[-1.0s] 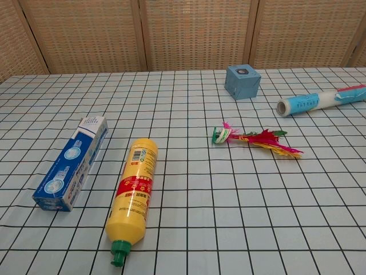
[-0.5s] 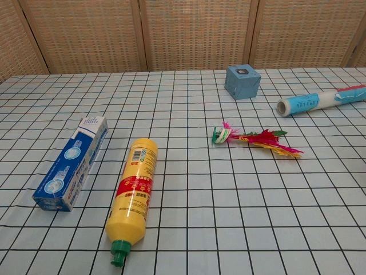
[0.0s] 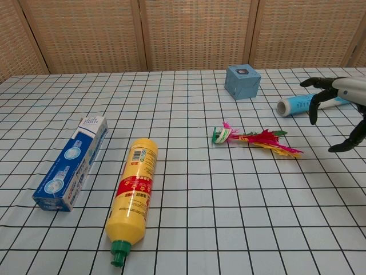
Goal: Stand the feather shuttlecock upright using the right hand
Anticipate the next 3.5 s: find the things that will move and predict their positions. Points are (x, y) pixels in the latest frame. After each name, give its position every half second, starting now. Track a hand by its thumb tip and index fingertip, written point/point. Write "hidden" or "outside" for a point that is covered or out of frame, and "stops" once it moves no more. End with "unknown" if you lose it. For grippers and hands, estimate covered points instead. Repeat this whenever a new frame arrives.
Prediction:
colorful feather shuttlecock: (256, 139) (256, 139) (256, 138) (255, 136) (254, 133) (261, 112) (278, 112) (296, 115)
right five-fingered robot hand: (330, 150)/(313, 123) (302, 159)/(291, 137) (292, 157)/(285, 142) (287, 148)/(285, 144) (288, 136)/(285, 134) (291, 89)/(288, 88) (290, 84)/(287, 81) (301, 88)/(286, 77)

